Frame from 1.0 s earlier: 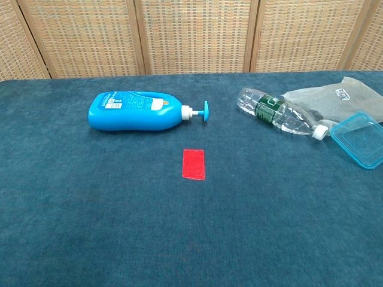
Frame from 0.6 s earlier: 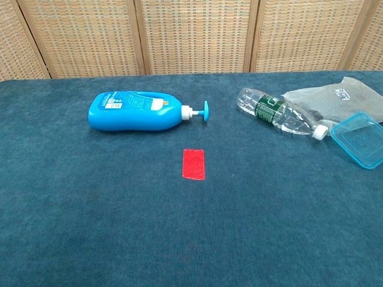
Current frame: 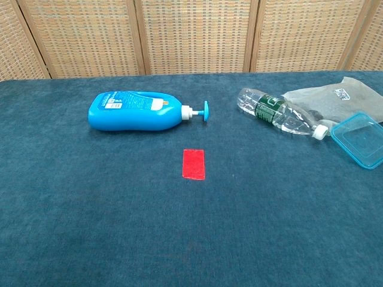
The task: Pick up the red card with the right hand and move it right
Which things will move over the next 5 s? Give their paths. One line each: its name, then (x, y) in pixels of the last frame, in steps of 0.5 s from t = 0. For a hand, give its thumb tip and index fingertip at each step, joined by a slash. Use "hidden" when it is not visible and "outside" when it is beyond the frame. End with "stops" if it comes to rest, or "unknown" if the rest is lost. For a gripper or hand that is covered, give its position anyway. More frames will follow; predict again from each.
five-fingered robot hand: outside outside (342, 157)/(307, 74) (259, 187)/(233, 111) (226, 193)/(204, 121) (205, 193)/(186, 126) (186, 189)/(169, 123) (185, 182)/(168, 119) (190, 183)/(179, 125) (197, 178)/(187, 122) (200, 174)/(197, 149)

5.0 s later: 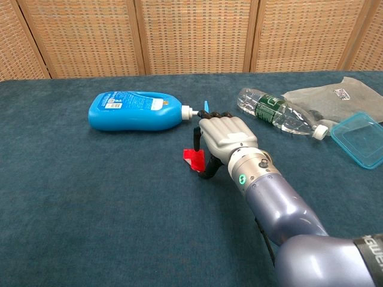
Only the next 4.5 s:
red card: (195, 160) (195, 160) (195, 159) (195, 159) (194, 158) (193, 151) (198, 135) (213, 111) (258, 94) (288, 91)
five-fingered robot hand: (200, 174)/(197, 149) (200, 175)/(196, 155) (200, 174)/(197, 158) (200, 174)/(196, 158) (199, 170)/(194, 155) (200, 156)/(196, 145) (205, 138)/(202, 127) (223, 114)/(220, 101) (274, 98)/(273, 79) (310, 95)/(308, 74)

